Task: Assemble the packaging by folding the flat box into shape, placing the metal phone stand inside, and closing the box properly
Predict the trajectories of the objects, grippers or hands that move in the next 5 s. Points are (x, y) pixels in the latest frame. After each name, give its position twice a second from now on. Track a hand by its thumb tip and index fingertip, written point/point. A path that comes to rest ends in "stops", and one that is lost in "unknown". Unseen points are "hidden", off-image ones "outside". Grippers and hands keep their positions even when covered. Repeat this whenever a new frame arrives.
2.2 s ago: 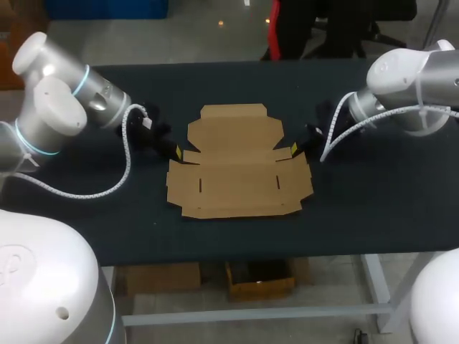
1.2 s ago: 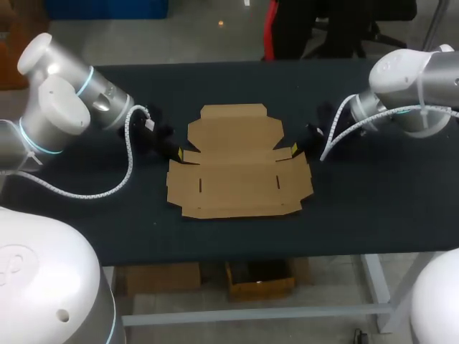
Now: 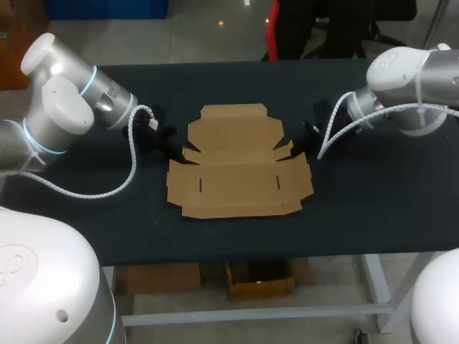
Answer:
robot's left gripper: (182, 156) (185, 157) (185, 158) (187, 158) (189, 155) (190, 152) (191, 153) (197, 155) (200, 156) (202, 157) (205, 159)
robot's right gripper: (292, 151) (291, 150) (289, 150) (288, 150) (288, 152) (286, 149) (282, 150) (279, 150) (275, 150) (274, 152) (273, 156)

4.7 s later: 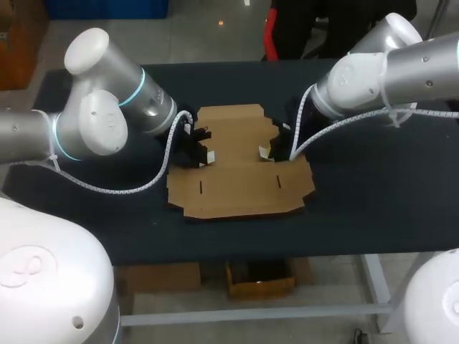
red stick with black handle: (269, 30) (269, 30) (269, 30) (269, 30) (267, 30) (255, 29) (236, 29) (222, 32) (238, 27) (298, 10) (323, 11)
robot's left gripper: (204, 157) (204, 160) (202, 157) (190, 151) (174, 149) (157, 158) (148, 176) (146, 199) (153, 212) stops
robot's right gripper: (273, 154) (273, 157) (273, 152) (289, 150) (305, 148) (323, 152) (336, 171) (341, 193) (333, 204) (328, 205) (327, 205)

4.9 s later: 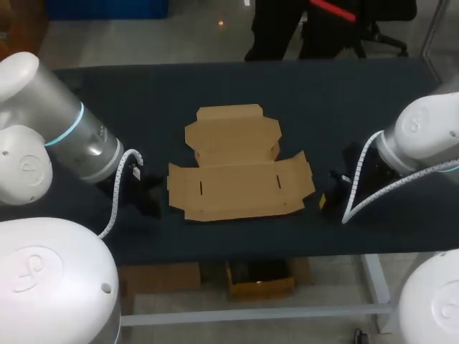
red stick with black handle: (331, 9) (294, 20) (273, 34) (264, 82) (241, 78) (218, 72) (270, 42) (323, 11) (275, 32) (269, 31) (240, 29)
human hand: outside outside outside (249, 38)/(238, 46) (233, 38)/(222, 49) (216, 33)/(204, 39) (243, 20)/(232, 24) (270, 6)/(260, 9) outside outside outside
robot's left gripper: (156, 211) (163, 215) (166, 218) (170, 220) (174, 222) (178, 221) (179, 220) (178, 217) (181, 213) (185, 209) (190, 207)
robot's right gripper: (327, 206) (319, 205) (310, 206) (308, 206) (308, 207) (307, 208) (303, 206) (301, 204) (298, 202) (295, 201) (291, 199)

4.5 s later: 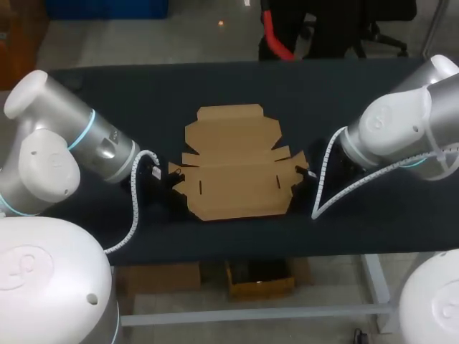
red stick with black handle: (269, 31) (240, 29) (212, 28) (193, 29) (176, 31) (129, 36) (62, 42) (8, 47) hidden hidden hidden
robot's left gripper: (185, 209) (190, 207) (194, 207) (200, 208) (203, 210) (205, 211) (206, 213) (208, 214) (204, 210) (187, 192) (174, 177)
robot's right gripper: (295, 201) (291, 199) (289, 199) (287, 199) (284, 201) (281, 204) (279, 207) (279, 210) (282, 204) (297, 198) (310, 186)

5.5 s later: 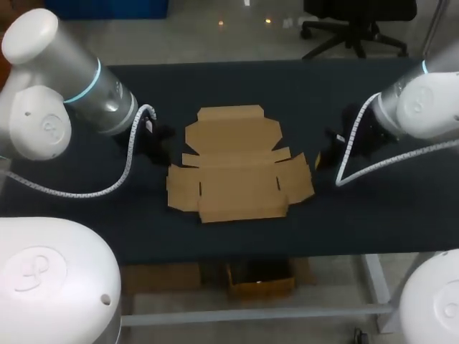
robot's left gripper: (166, 160) (165, 156) (166, 153) (168, 147) (166, 146) (168, 148) (172, 150) (172, 153) (174, 156) (176, 159) (181, 157)
robot's right gripper: (322, 166) (322, 157) (325, 151) (326, 146) (315, 142) (306, 148) (302, 152) (298, 153) (298, 154) (296, 155) (294, 153)

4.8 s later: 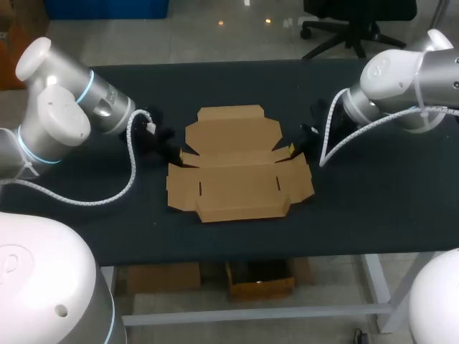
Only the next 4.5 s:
robot's left gripper: (179, 158) (183, 155) (186, 154) (189, 152) (193, 151) (197, 153) (201, 154) (205, 156) (204, 157) (195, 146)
robot's right gripper: (294, 154) (293, 152) (289, 151) (288, 152) (286, 150) (278, 150) (274, 152) (270, 155) (270, 157) (281, 148)

